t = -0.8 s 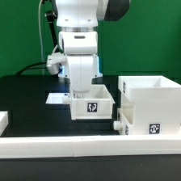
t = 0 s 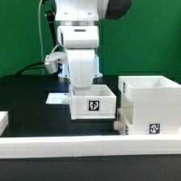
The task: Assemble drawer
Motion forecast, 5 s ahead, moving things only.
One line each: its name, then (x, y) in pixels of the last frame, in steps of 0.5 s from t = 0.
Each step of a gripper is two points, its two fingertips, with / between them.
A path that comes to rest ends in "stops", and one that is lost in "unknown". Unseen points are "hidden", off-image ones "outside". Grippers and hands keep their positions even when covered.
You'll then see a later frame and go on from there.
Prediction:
white drawer with knob: (92, 102) (98, 105) (104, 106) (110, 107) (114, 107) (119, 107) (118, 107) (118, 107) (118, 107) (118, 107) (125, 107)
gripper: (78, 100)/(78, 99) (84, 103)/(84, 102) (90, 104)/(90, 104) (96, 104)/(96, 103) (103, 104)/(102, 103) (104, 105)/(103, 103) (107, 102)/(102, 94) (96, 84)/(92, 76) (83, 92)/(80, 84) (75, 111)/(71, 100) (98, 113)/(92, 102)

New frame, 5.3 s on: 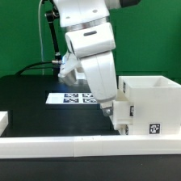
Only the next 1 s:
white drawer with knob: (132, 107) (143, 107) (147, 107)
gripper: (107, 113)/(102, 101) (115, 113)/(112, 102) (123, 114)/(117, 103)

